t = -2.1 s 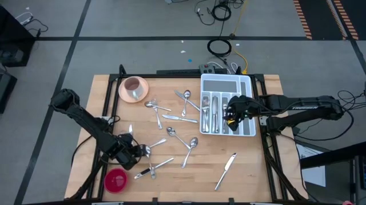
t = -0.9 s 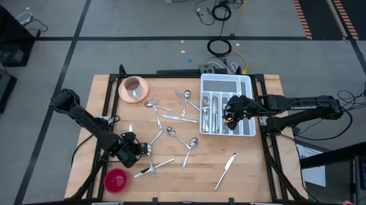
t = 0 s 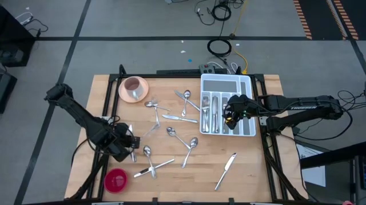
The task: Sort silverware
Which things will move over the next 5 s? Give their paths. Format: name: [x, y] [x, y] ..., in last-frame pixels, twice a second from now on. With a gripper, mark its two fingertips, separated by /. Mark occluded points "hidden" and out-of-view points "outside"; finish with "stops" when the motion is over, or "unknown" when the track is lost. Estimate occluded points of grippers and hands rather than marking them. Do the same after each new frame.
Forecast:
silver spoon: [146, 134] [159, 124] [176, 113] [194, 106] [212, 104] [219, 107] [221, 114] [224, 116] stops
robot's left gripper: [133, 141]/[133, 141] [141, 128]/[141, 128] [162, 105]/[162, 105] [182, 95]/[182, 95] [203, 91]/[203, 91] [216, 94]/[216, 94] [218, 103]/[218, 103] [222, 106]/[222, 106] [224, 107]/[224, 107] [225, 107]/[223, 109] [222, 83]/[221, 87]
robot's right gripper: [222, 116]/[226, 110] [222, 114]/[226, 108] [226, 112]/[231, 107] [235, 111]/[241, 106] [252, 125]/[257, 120] [252, 126]/[257, 121] [248, 125]/[253, 120] [245, 124]/[250, 119] [245, 124]/[250, 119] [244, 124]/[249, 119] [242, 116]/[247, 111]

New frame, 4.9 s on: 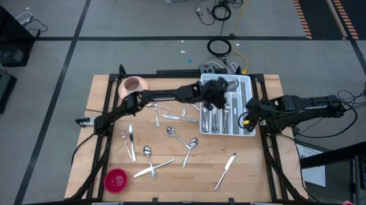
silver spoon: [186, 102] [186, 102] [186, 102] [186, 102] [186, 102] [186, 102] [186, 102] [188, 102] [196, 100] [212, 105] [221, 111]
robot's left gripper: [226, 90]/[224, 93] [174, 86]/[174, 90] [132, 101]/[132, 105] [123, 105]/[124, 110] stops
robot's right gripper: [243, 119]/[248, 113] [231, 114]/[235, 109] [201, 134]/[203, 127] [182, 115]/[185, 108] [184, 93]/[190, 90] [182, 99]/[188, 97] [183, 101]/[188, 100] [185, 101]/[185, 101] [185, 99]/[185, 99] [222, 98]/[222, 98] [235, 112]/[235, 112]

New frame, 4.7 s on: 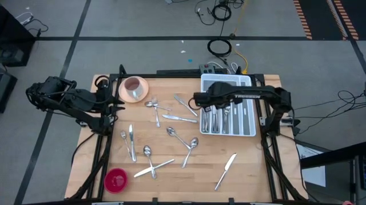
silver spoon: [220, 108] [222, 114] [224, 117] [225, 118] stops
robot's right gripper: [224, 103]/[224, 103] [237, 114]/[237, 114] [232, 112]/[232, 112] [227, 113]/[227, 113] [221, 110]/[226, 108] [215, 104]/[221, 101] [221, 100]/[227, 98] [212, 101]/[217, 99] [211, 105]/[216, 102] [216, 108]/[219, 107] [220, 106]/[220, 106]

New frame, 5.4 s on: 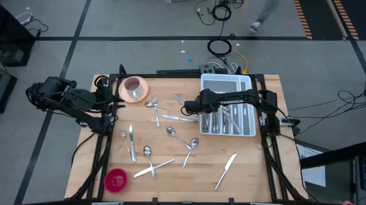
robot's right gripper: [214, 102]/[214, 102] [219, 102]/[219, 102] [216, 99]/[216, 99] [221, 101]/[221, 101] [224, 110]/[225, 110] [221, 102]/[228, 101] [236, 120]/[236, 120] [238, 131]/[238, 131] [238, 132]/[238, 132] [232, 132]/[232, 132] [232, 128]/[232, 128]

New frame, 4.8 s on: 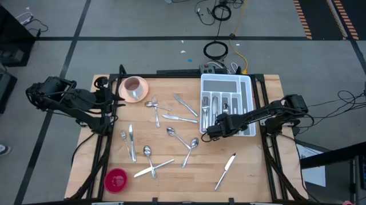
silver table knife: [226, 171] [226, 171] [226, 171] [226, 171] [226, 171] [225, 171] [227, 172] [226, 172] [226, 151] [226, 125] [226, 104]
robot's right gripper: [226, 131]/[226, 131] [233, 128]/[233, 128] [218, 154]/[218, 154] [223, 170]/[219, 162] [227, 181]/[222, 172] [226, 182]/[221, 175] [222, 178]/[222, 178] [217, 176]/[217, 176] [220, 157]/[220, 157] [216, 131]/[216, 131] [225, 105]/[225, 105]

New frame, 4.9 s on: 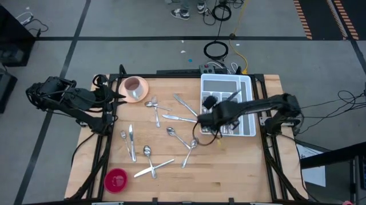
silver table knife: [226, 104] [224, 103] [221, 104] [217, 111] [216, 113] stops
robot's left gripper: [126, 97]/[127, 102] [126, 93]/[127, 98] [125, 91]/[126, 96] [124, 88]/[126, 93] stops
robot's right gripper: [220, 110]/[220, 110] [229, 99]/[229, 99] [220, 109]/[220, 109] [217, 117]/[217, 117] [216, 119]/[216, 119] [216, 121]/[216, 121] [217, 120]/[214, 119] [208, 105]/[205, 101] [178, 79]/[182, 75] [181, 96]/[185, 93] [183, 108]/[188, 102]

